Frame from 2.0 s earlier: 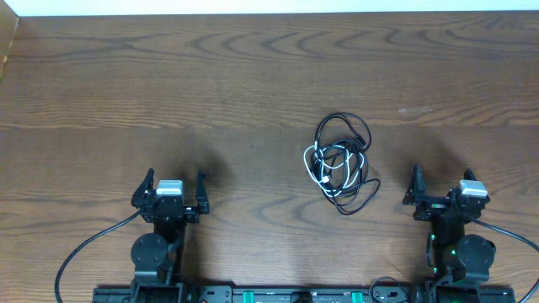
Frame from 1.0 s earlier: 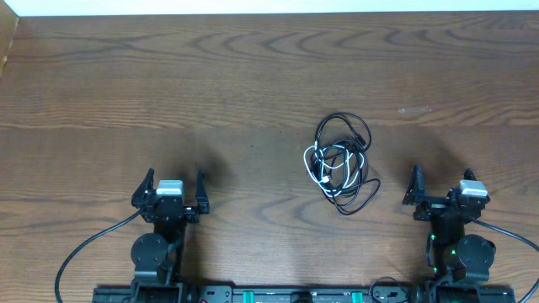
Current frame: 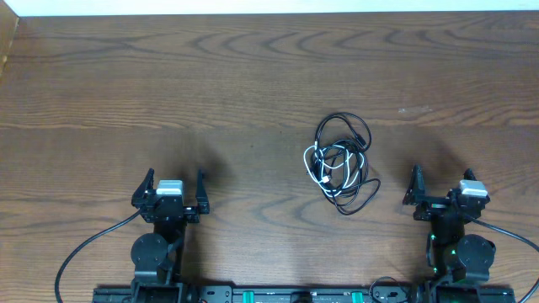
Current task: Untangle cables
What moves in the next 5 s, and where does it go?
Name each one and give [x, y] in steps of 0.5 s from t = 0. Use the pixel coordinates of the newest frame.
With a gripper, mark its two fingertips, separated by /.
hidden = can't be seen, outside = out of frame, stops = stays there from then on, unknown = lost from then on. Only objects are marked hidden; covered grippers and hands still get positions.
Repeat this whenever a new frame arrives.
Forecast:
robot's left gripper: [155, 171]/[199, 172] [155, 171]/[199, 172] [155, 171]/[199, 172] [155, 171]/[199, 172] [155, 176]/[198, 175] [150, 169]/[194, 168] [154, 167]/[197, 165] [155, 163]/[198, 161] [157, 158]/[199, 157] stops

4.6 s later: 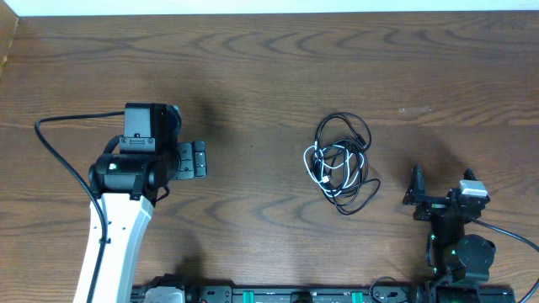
robot's left gripper: [157, 158]/[199, 157] [157, 158]/[200, 156] [156, 158]/[199, 156] [161, 159]/[202, 157] [161, 159]/[202, 157] [161, 159]/[202, 157] [161, 157]/[202, 156] [162, 149]/[202, 147] [164, 143]/[205, 141] [165, 142]/[205, 140] [177, 145]/[216, 143]

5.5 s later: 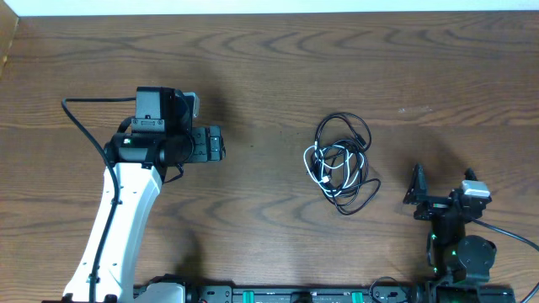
black cable: [344, 162] [344, 162] [344, 162] [344, 162] [344, 164] [344, 166] [343, 169] [338, 171] [331, 167] [313, 140] [296, 119]
white cable: [334, 169] [334, 169] [334, 169] [334, 169] [334, 170] [334, 170] [333, 171] [332, 171] [329, 166] [316, 135] [303, 112]
robot's left gripper: [183, 144]/[221, 142] [183, 144]/[221, 143] [183, 144]/[221, 142] [183, 143]/[221, 142] [183, 143]/[221, 142] [183, 143]/[221, 142] [183, 143]/[221, 142] [183, 143]/[221, 142] [183, 143]/[221, 142] [206, 135]/[240, 135] [237, 110]/[260, 104]
robot's right gripper: [419, 166]/[466, 171] [422, 165]/[470, 169] [391, 128]/[429, 131] [351, 124]/[376, 130] [303, 158]/[333, 159] [306, 171]/[334, 173] [304, 183]/[331, 184] [317, 181]/[317, 181] [306, 161]/[306, 161] [297, 124]/[297, 124] [294, 129]/[294, 129]

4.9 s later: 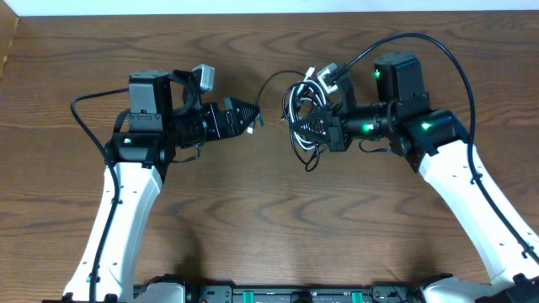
black cable: [298, 119] [286, 122] [286, 126] [286, 127] [280, 133] [271, 141] [276, 144] [294, 143] [300, 144] [300, 143] [293, 136]
white cable: [306, 110] [291, 118] [289, 121] [289, 122] [283, 128] [272, 136] [276, 141] [295, 144] [302, 146] [301, 145] [297, 135]
robot's left gripper: [232, 116]/[258, 110] [252, 105]/[268, 101] [277, 108]/[292, 110] [281, 106]/[284, 106] [268, 112]/[269, 112] [250, 115]/[251, 115] [262, 124]/[263, 124] [280, 128]/[281, 129] [292, 132]/[293, 133] [289, 127]/[290, 128] [277, 112]/[278, 113]
robot's right gripper: [296, 126]/[296, 126] [285, 138]/[285, 138] [281, 141]/[281, 141] [281, 141]/[281, 141] [294, 136]/[294, 136] [308, 129]/[312, 127] [286, 120]/[313, 119] [316, 105]/[332, 120] [315, 105]/[326, 117] [311, 107]/[326, 122] [307, 116]/[324, 132]

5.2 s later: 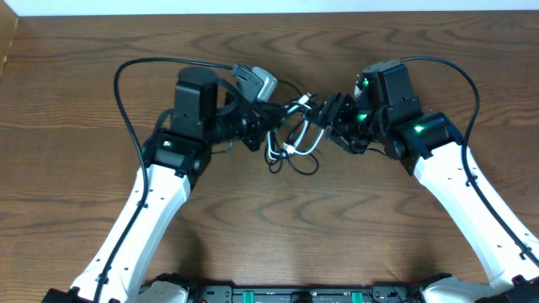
black cable: [290, 133] [293, 129] [290, 133] [292, 131] [297, 136] [312, 139] [330, 141] [325, 141] [320, 141] stops
white cable: [295, 130] [298, 129] [296, 132] [304, 133] [310, 142] [319, 146] [330, 149] [326, 147] [322, 144] stops
robot's left gripper: [285, 110]/[286, 111] [292, 116]/[294, 118] [286, 117]/[287, 118] [308, 124]/[309, 125] [316, 126]/[316, 128] [281, 138]/[282, 138] [239, 134]/[240, 134] [266, 131]/[293, 148] [275, 127]/[302, 147] [280, 127]/[305, 148] [288, 130]/[310, 150]
robot's right gripper: [308, 115]/[325, 131] [306, 110]/[321, 125] [311, 104]/[324, 120] [318, 102]/[327, 117] [323, 108]/[323, 108] [336, 108]/[336, 108] [343, 105]/[343, 105] [341, 104]/[341, 104] [323, 94]/[323, 94] [315, 92]/[315, 92] [314, 92]/[314, 92]

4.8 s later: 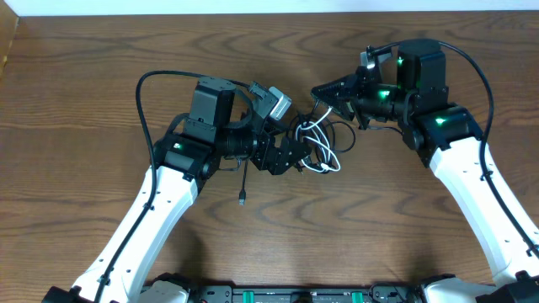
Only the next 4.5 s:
black cable: [317, 141] [318, 141] [325, 146] [310, 135] [296, 125] [291, 121] [295, 123] [305, 131] [308, 133] [310, 134]
white cable: [318, 144] [319, 144] [323, 146] [308, 138] [295, 131] [286, 132] [287, 137] [298, 144] [301, 143] [304, 142]
robot's left gripper: [287, 129]/[310, 150] [299, 130]/[318, 148] [310, 138]/[311, 139] [293, 125]/[294, 126] [287, 120]/[288, 121] [277, 119]/[278, 120] [293, 131]/[294, 132] [308, 135]/[308, 137] [299, 126]/[299, 128] [302, 124]/[303, 126]
robot's right gripper: [314, 93]/[314, 93] [313, 92]/[313, 92] [314, 92]/[314, 92] [341, 112]/[352, 125] [322, 97]/[343, 119] [312, 94]/[327, 116] [319, 83]/[334, 105] [317, 99]/[329, 115] [317, 101]/[330, 117] [319, 105]/[329, 118]

